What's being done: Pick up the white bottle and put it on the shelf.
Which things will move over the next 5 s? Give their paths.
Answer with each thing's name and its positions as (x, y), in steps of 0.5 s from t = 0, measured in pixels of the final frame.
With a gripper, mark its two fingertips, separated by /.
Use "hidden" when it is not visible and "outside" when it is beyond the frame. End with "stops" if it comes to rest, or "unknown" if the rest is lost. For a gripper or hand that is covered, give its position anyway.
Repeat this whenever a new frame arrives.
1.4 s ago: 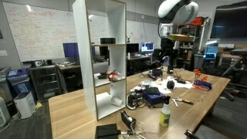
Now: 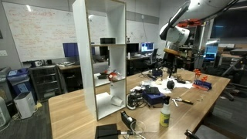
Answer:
white spray bottle with yellow label: (165, 113) (165, 113) (165, 113) (165, 113) (165, 113) (165, 113) (165, 114) (163, 112) (164, 109) (160, 100) (153, 87)
gripper: (170, 78)/(158, 75) (173, 85)/(162, 81) (175, 91)/(163, 87) (174, 98)/(163, 93) (176, 105)/(163, 100) (173, 110)/(161, 105) (169, 116)/(158, 110) (165, 116)/(160, 114) (163, 114)/(162, 114) (159, 106)/(159, 105) (152, 92)/(152, 92)

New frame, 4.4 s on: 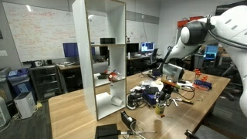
white spray bottle with yellow label: (161, 103) (154, 90) (149, 75) (144, 66) (135, 60) (123, 54) (113, 56) (107, 62) (105, 69) (106, 73) (108, 73)
gripper: (160, 108)/(160, 108) (153, 95)/(153, 95) (148, 80)/(147, 79) (142, 71)/(142, 70) (135, 64)/(134, 64) (123, 60)/(123, 60) (114, 62)/(113, 61) (108, 69)/(107, 69) (105, 75)/(105, 75) (108, 76)/(108, 76) (111, 74)/(110, 74)

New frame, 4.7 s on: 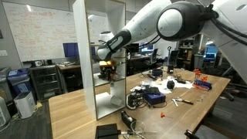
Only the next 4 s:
gripper: (109, 75)/(109, 75) (113, 73)/(108, 73) (117, 71)/(107, 72) (120, 71)/(110, 73) (119, 71)/(109, 74) (119, 62)/(107, 64) (131, 61)/(118, 63) (147, 60)/(134, 63) (166, 66)/(153, 70)

